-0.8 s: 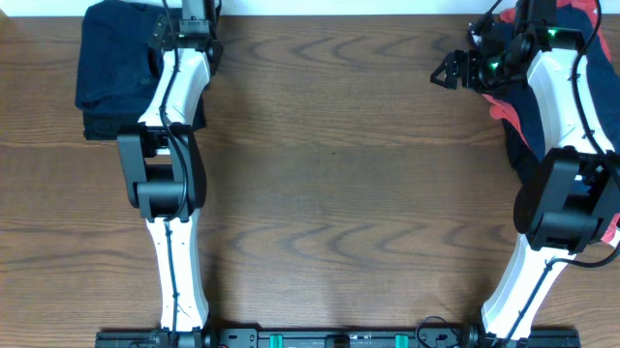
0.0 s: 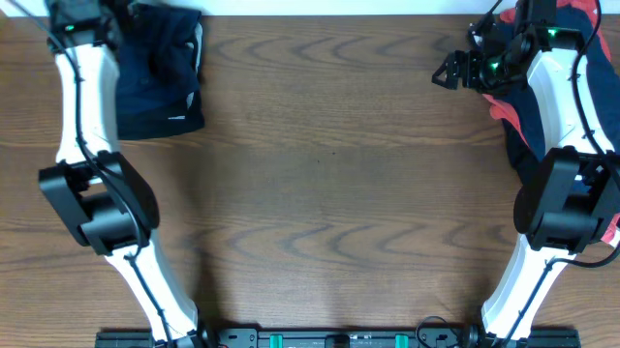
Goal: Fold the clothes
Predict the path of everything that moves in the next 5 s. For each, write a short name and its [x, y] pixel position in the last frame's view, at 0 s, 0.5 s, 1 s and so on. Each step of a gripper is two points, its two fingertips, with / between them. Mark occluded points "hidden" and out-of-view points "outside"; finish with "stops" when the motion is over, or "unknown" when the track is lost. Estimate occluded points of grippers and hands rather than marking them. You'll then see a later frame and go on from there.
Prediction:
robot's left gripper: [65, 8]/[118, 2] [108, 38]/[151, 32] [126, 51]/[166, 44] [118, 30]/[165, 27] [70, 24]/[130, 14] stops
robot's right gripper: [435, 78]/[468, 83] [436, 78]/[470, 83] [436, 76]/[472, 81] [446, 66]/[486, 68] [480, 40]/[536, 36] [486, 53]/[544, 49] [488, 53]/[547, 48] [470, 102]/[533, 84] [447, 180]/[503, 164] [445, 198]/[499, 189] [447, 198]/[500, 189]

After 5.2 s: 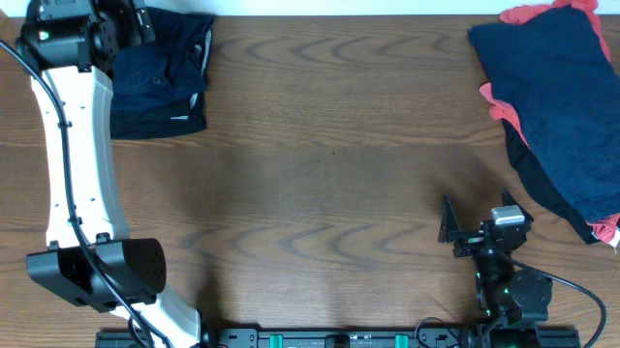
robot's left gripper: [71, 27]/[131, 16] [71, 27]/[131, 16] [69, 35]/[132, 25] [87, 27]/[156, 21] [134, 134]/[193, 132] [158, 176]/[213, 176] [160, 188]/[213, 186] [162, 196]/[214, 193] stops

